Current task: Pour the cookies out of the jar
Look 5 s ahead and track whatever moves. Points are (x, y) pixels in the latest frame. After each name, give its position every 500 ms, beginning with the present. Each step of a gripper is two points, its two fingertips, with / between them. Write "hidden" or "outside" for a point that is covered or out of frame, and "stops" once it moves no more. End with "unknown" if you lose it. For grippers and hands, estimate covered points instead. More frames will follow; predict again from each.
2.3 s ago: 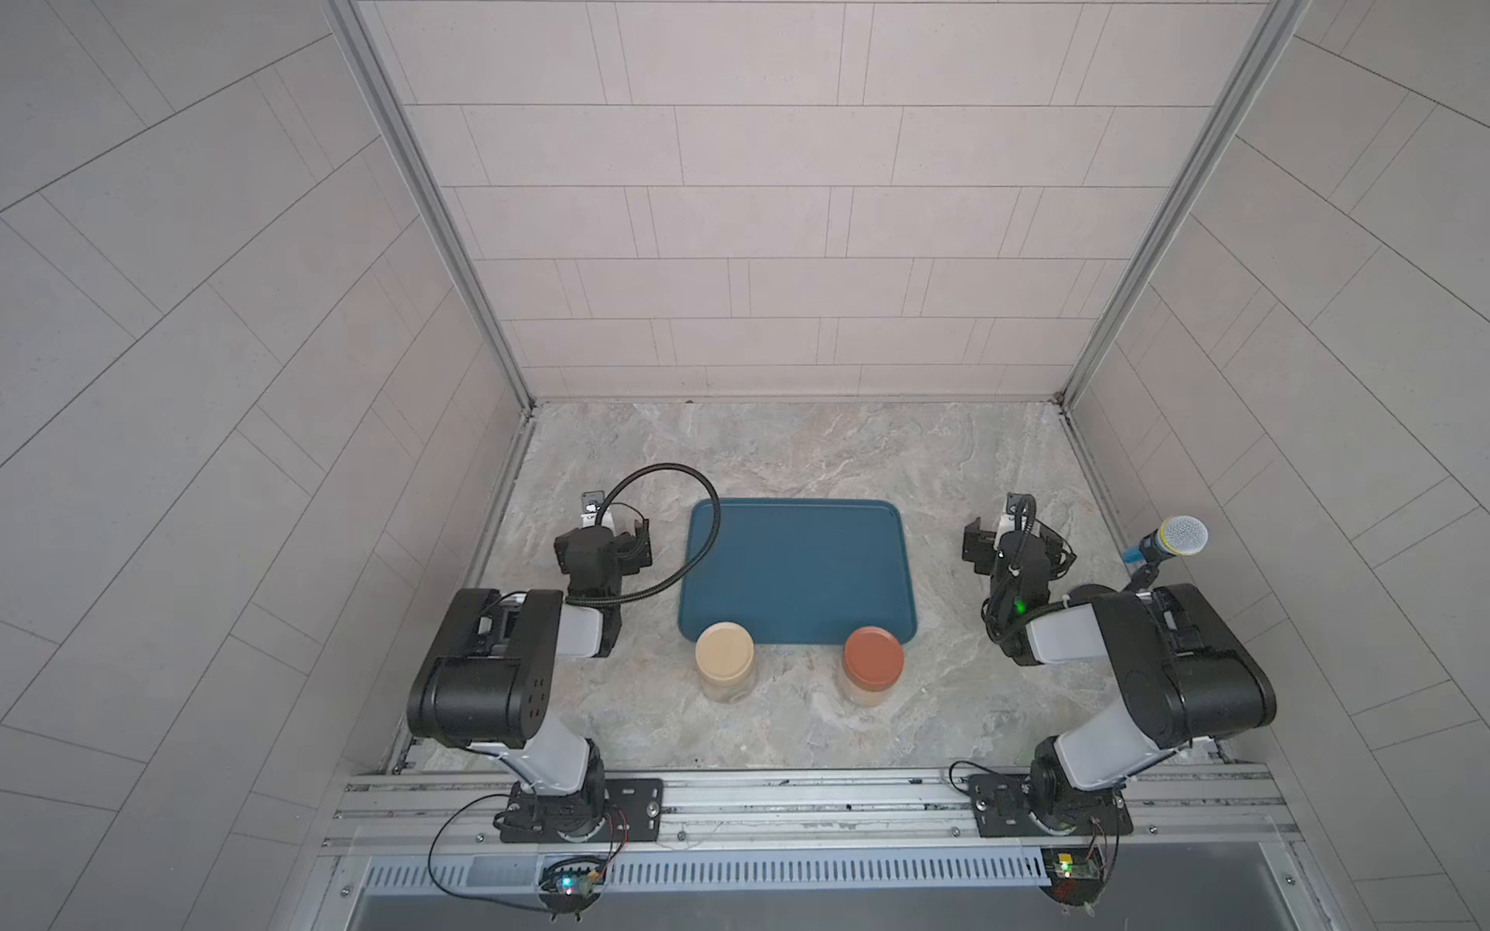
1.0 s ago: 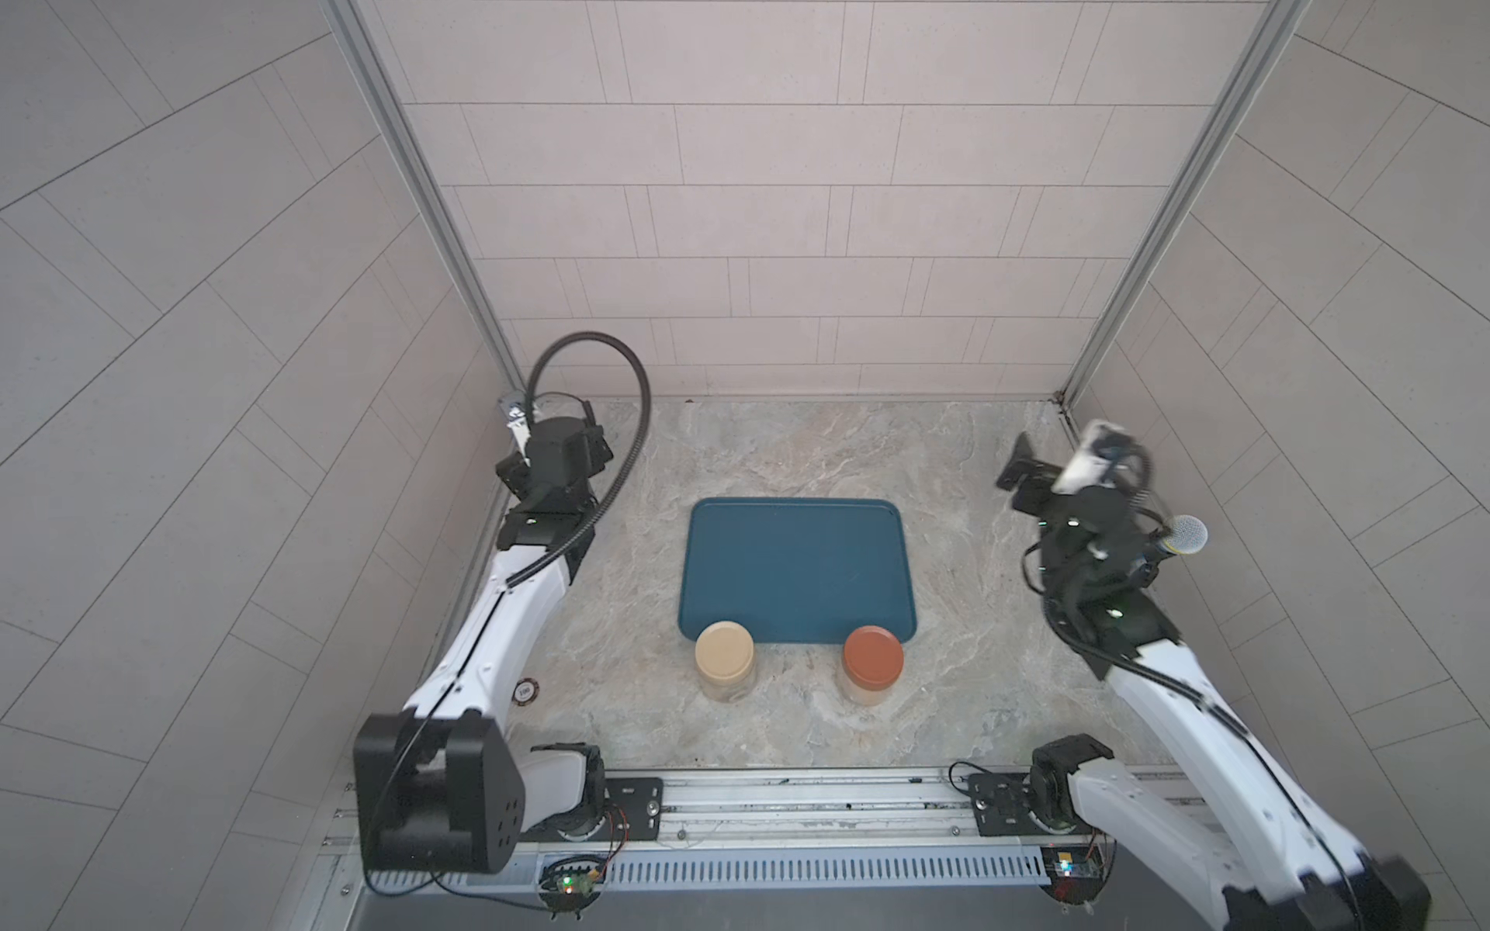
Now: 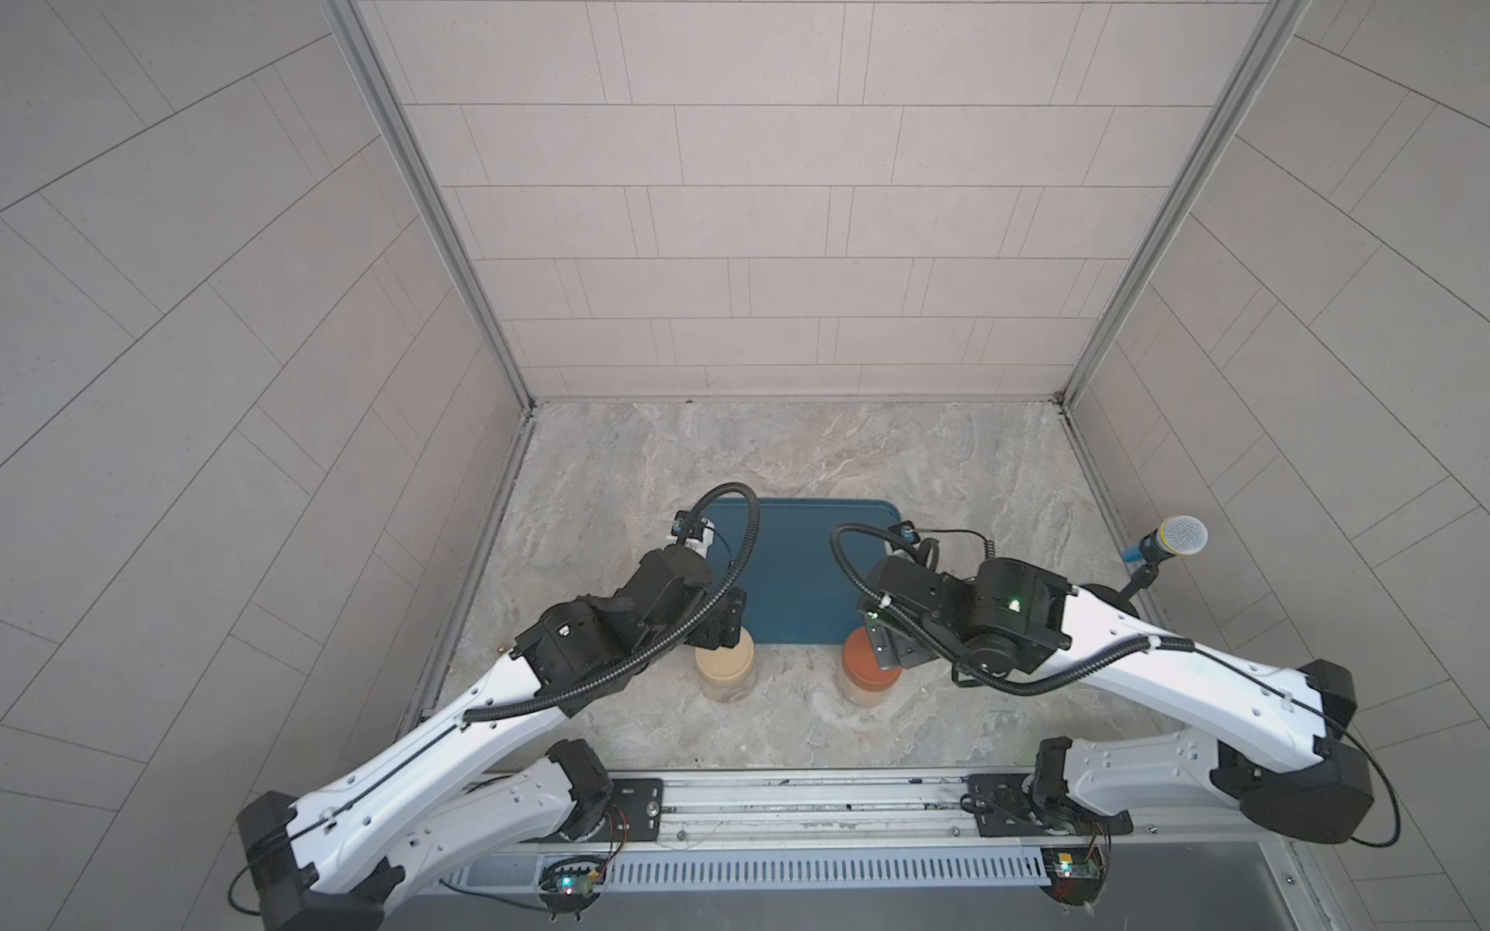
clear plastic jar: (868, 670) (868, 670) (868, 670) (868, 670) (880, 639) (892, 596) (863, 607) (846, 602) (830, 593) (817, 580) (811, 568)
red-brown jar lid: (873, 656) (873, 656) hidden hidden hidden (922, 584) (887, 592) (874, 586) (858, 573) (836, 554) (828, 538)
assorted orange cookies: hidden hidden hidden hidden hidden (880, 607) (859, 625) (836, 614) (820, 604) (810, 591) (808, 578)
left gripper: (710, 638)/(738, 638) (711, 600)/(732, 624) (714, 580)/(731, 620) (714, 585)/(732, 623) (713, 572)/(745, 597) (757, 563)/(808, 596) (795, 569)/(835, 617) (803, 578)/(842, 629) (798, 580)/(841, 627) (791, 577)/(836, 617) (788, 564)/(838, 597)
right gripper: (882, 663)/(887, 619) (846, 679)/(865, 632) (841, 691)/(872, 642) (844, 694)/(881, 645) (861, 652)/(897, 616) (875, 591)/(908, 575) (846, 605)/(881, 581) (833, 594)/(872, 574) (820, 573)/(860, 567) (801, 554)/(843, 545) (811, 513)/(851, 516)

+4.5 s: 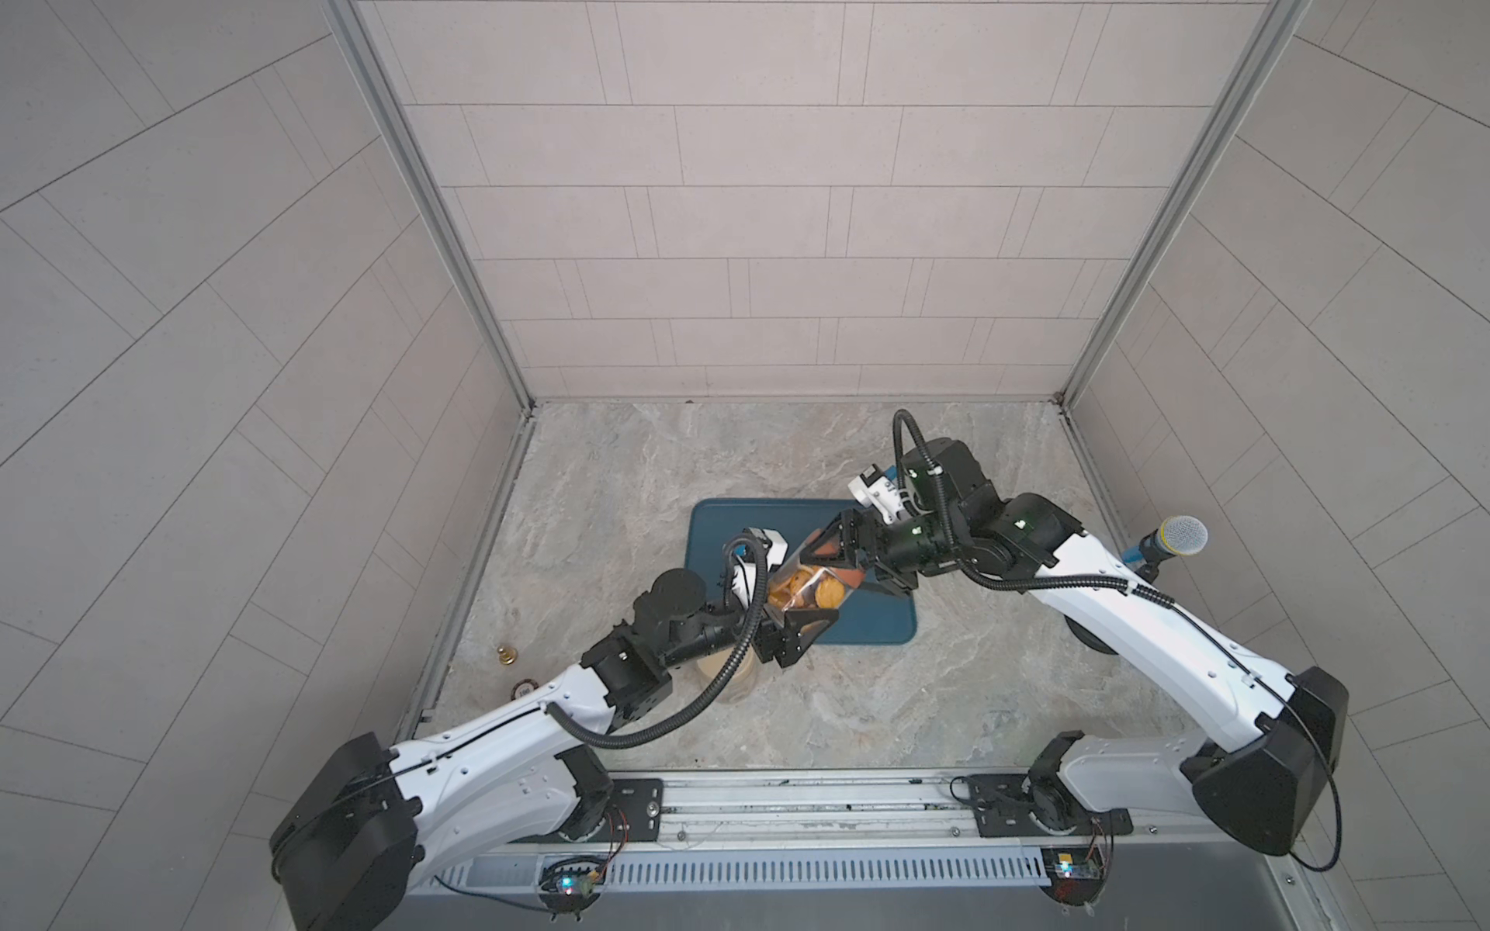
clear plastic jar: (817, 580) (811, 568) (801, 547) (800, 545) (801, 547) (802, 546) (801, 535) (808, 540) (771, 538) (792, 551) (796, 553)
red-brown jar lid: (836, 554) (828, 538) (813, 517) (812, 514) (812, 514) (812, 513) (815, 498) (827, 510) (785, 503) (806, 518) (809, 521)
assorted orange cookies: (810, 591) (808, 578) (799, 556) (799, 553) (801, 554) (802, 553) (801, 542) (805, 549) (773, 547) (792, 561) (796, 562)
left gripper: (791, 577)/(836, 617) (788, 564)/(838, 597) (779, 544)/(834, 571) (779, 540)/(835, 564) (780, 540)/(836, 563) (783, 540)/(836, 562) (791, 528)/(831, 547) (787, 540)/(841, 563) (738, 533)/(798, 566) (761, 545)/(820, 575) (766, 547)/(824, 576)
right gripper: (801, 554)/(843, 545) (811, 513)/(851, 516) (798, 496)/(834, 508) (783, 492)/(824, 507) (778, 492)/(822, 507) (778, 493)/(822, 507) (782, 479)/(827, 493) (815, 463)/(850, 470) (817, 489)/(847, 500) (790, 493)/(830, 512) (781, 495)/(825, 517)

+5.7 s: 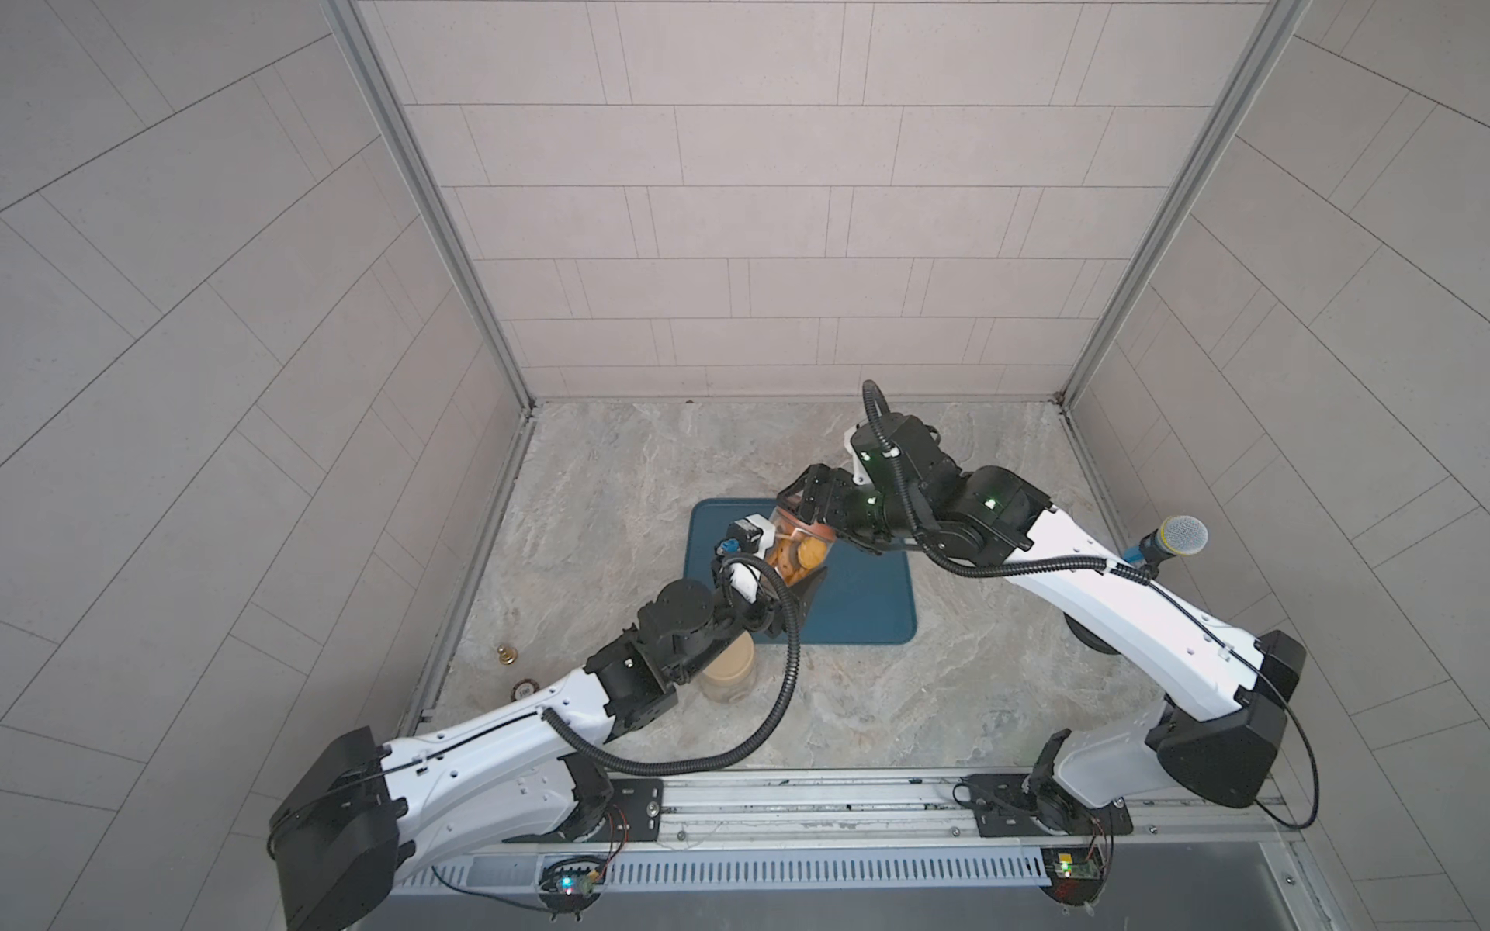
clear plastic jar: (796, 552) (778, 531) (773, 531) (776, 547) (778, 554) (775, 554) (775, 554) (778, 551) (789, 546) (805, 552) (790, 551)
red-brown jar lid: (808, 519) (791, 493) (787, 496) (788, 513) (789, 521) (785, 519) (785, 519) (790, 514) (807, 498) (834, 477) hidden
left gripper: (766, 547)/(824, 573) (764, 526)/(815, 542) (759, 526)/(808, 545) (755, 541)/(808, 564) (752, 549)/(805, 573) (752, 547)/(805, 570) (752, 547)/(805, 570) (757, 546)/(809, 567) (773, 546)/(820, 562) stops
right gripper: (775, 498)/(822, 521) (764, 477)/(805, 496) (778, 479)/(815, 496) (769, 493)/(808, 515) (764, 503)/(805, 526) (752, 498)/(798, 524) (752, 498)/(798, 524) (757, 496)/(803, 517) (777, 486)/(819, 498) (828, 470)/(860, 483) (904, 501)/(929, 518)

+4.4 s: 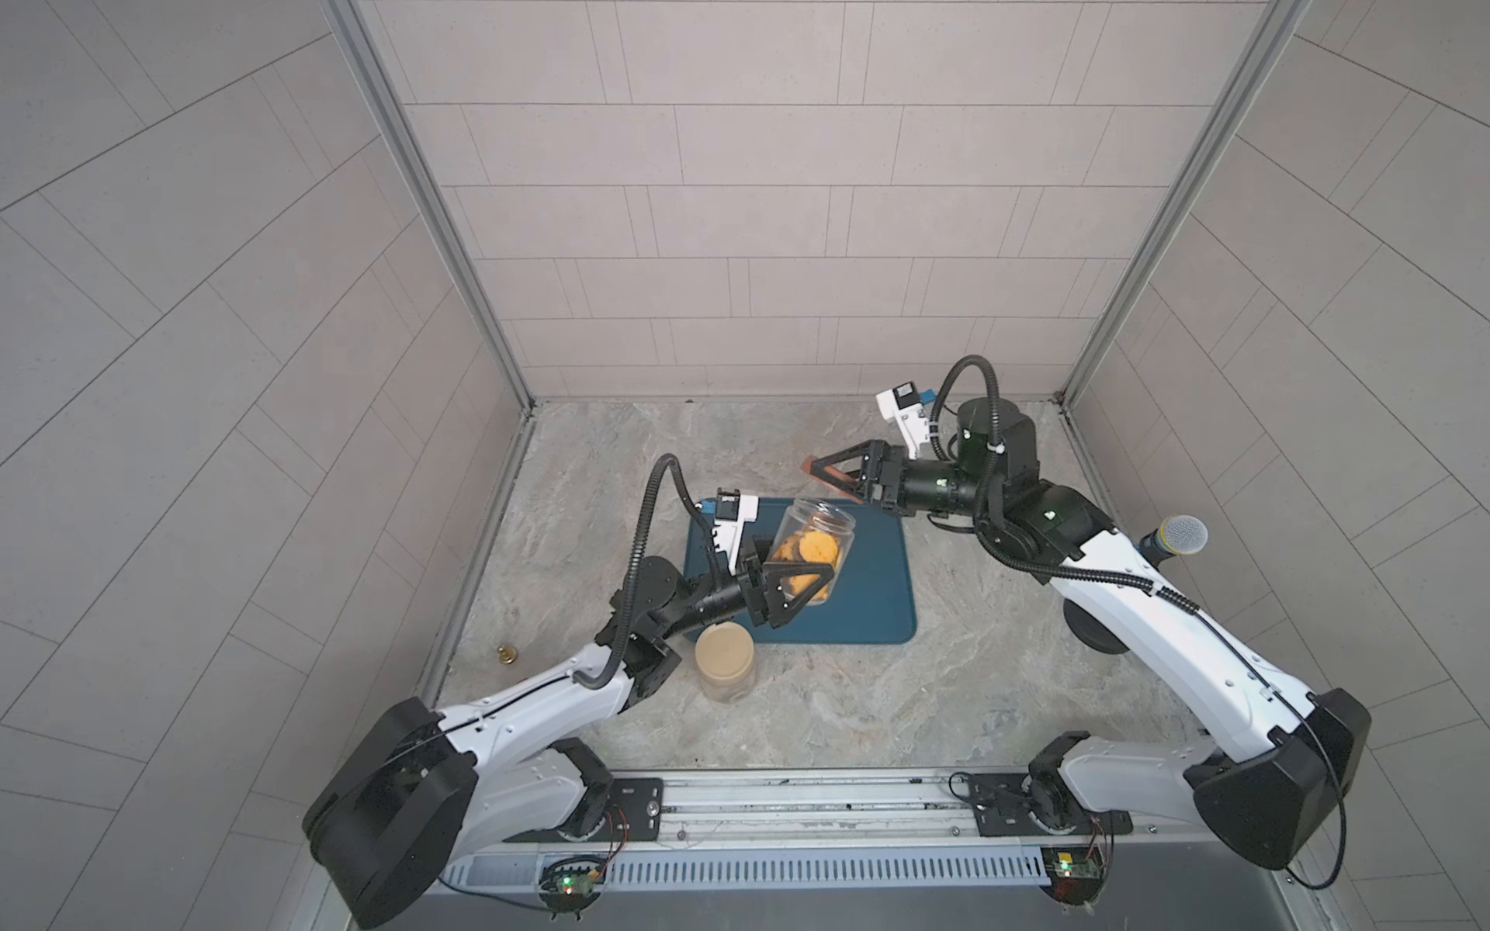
red-brown jar lid: (834, 477) hidden (964, 577) hidden (968, 603) stops
right gripper: (810, 465)/(845, 477) (899, 489)/(920, 507) (927, 552)/(967, 561) (934, 584)/(986, 588) (928, 592)/(992, 598) (929, 589)/(979, 582) (932, 577)/(950, 547) (941, 582)/(944, 541) stops

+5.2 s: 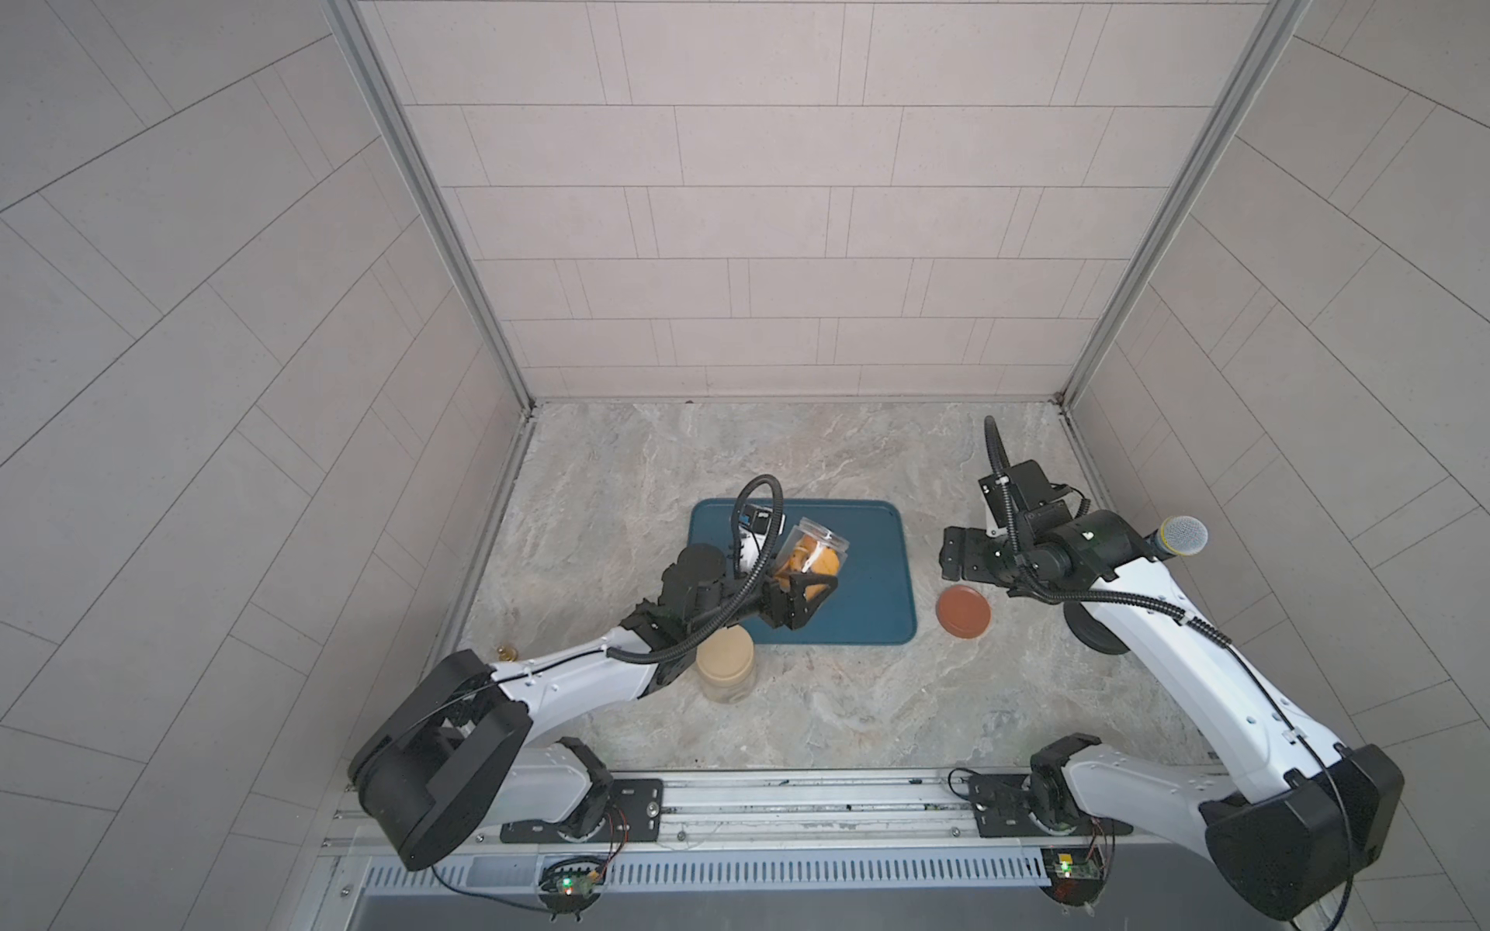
clear plastic jar: (808, 566) (812, 573) (832, 573) (839, 581) (843, 579) (844, 580) (838, 589) (840, 589) (847, 587) stops
assorted orange cookies: (808, 570) (815, 575) (835, 574) (845, 581) (850, 581) (849, 588) (848, 593) (853, 592) (860, 589) stops
left gripper: (787, 561)/(838, 580) (791, 568)/(841, 587) (812, 564)/(857, 589) (823, 568)/(863, 601) (831, 565)/(868, 595) (825, 576)/(874, 584) (809, 595)/(868, 580) (815, 617)/(867, 569) (827, 624)/(872, 563) (839, 624)/(880, 561) (841, 626)/(880, 561)
right gripper: (943, 575)/(947, 533) (947, 577)/(950, 533) (958, 578)/(962, 534) (967, 580)/(972, 536) stops

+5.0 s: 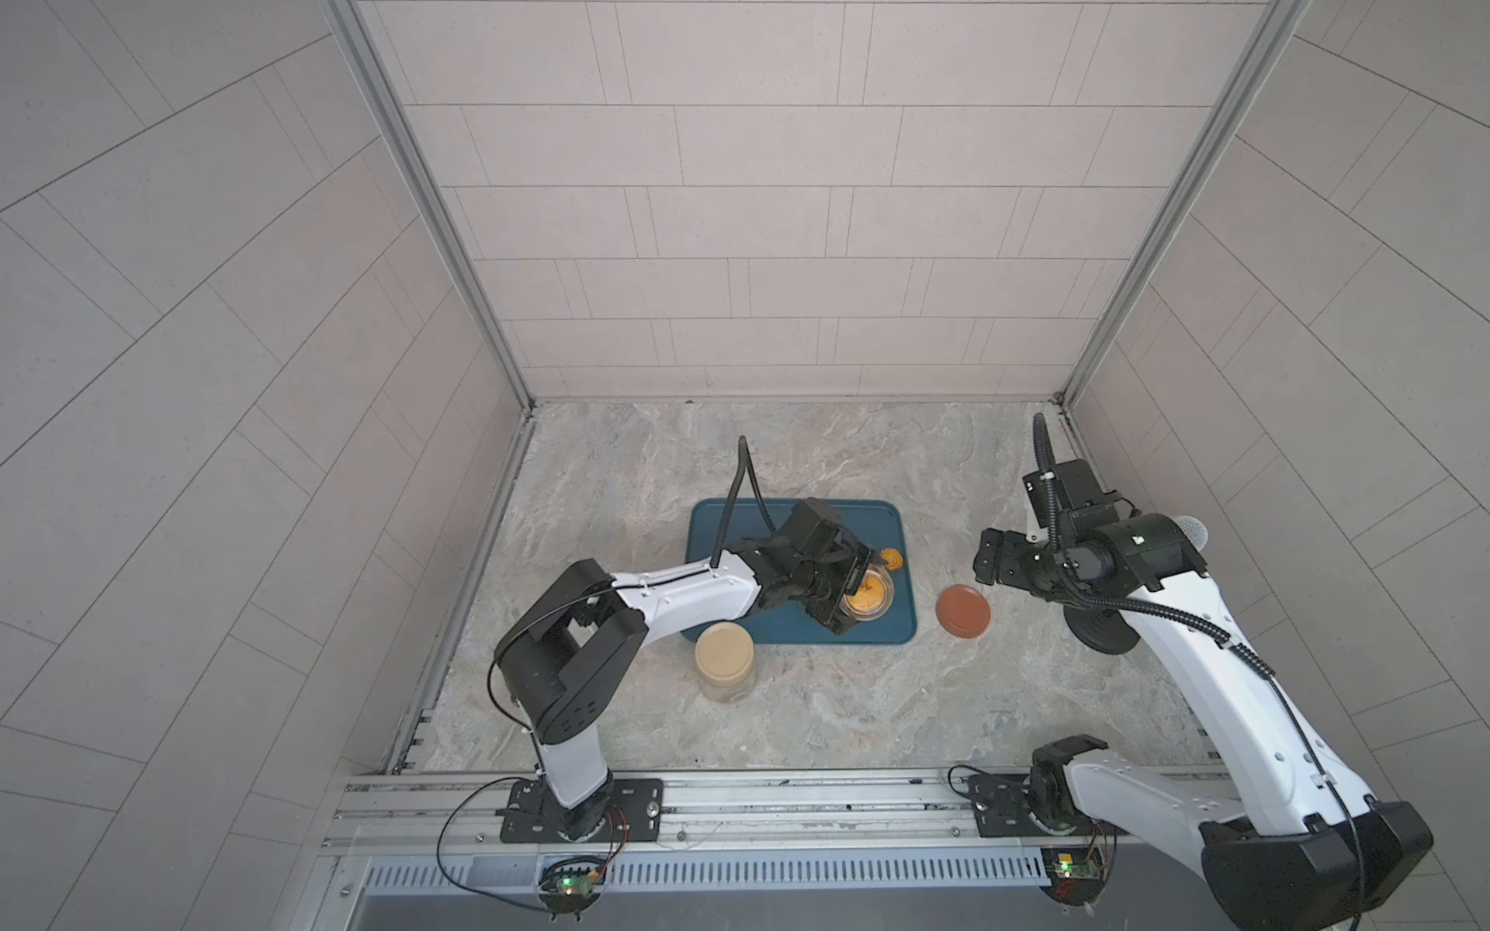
clear plastic jar: (854, 584) (852, 582) (861, 587) (852, 584) (859, 561) (862, 588) (865, 550) (828, 535) (804, 540) (803, 523) (810, 528)
left gripper: (841, 626)/(880, 561) (838, 626)/(880, 559) (847, 628)/(889, 561) (836, 628)/(880, 559) (845, 605)/(887, 533) (846, 635)/(890, 560) (843, 583)/(903, 525) (808, 539)/(858, 548) (787, 536)/(835, 552) (789, 522)/(832, 538) (796, 531)/(838, 549)
right gripper: (976, 580)/(983, 533) (973, 577)/(983, 531) (973, 580)/(983, 533) (976, 584)/(983, 538) (973, 584)/(983, 538) (972, 578)/(982, 534) (964, 557)/(976, 519) (934, 535)/(957, 511) (875, 520)/(907, 510) (840, 524)/(874, 513) (812, 528)/(847, 514)

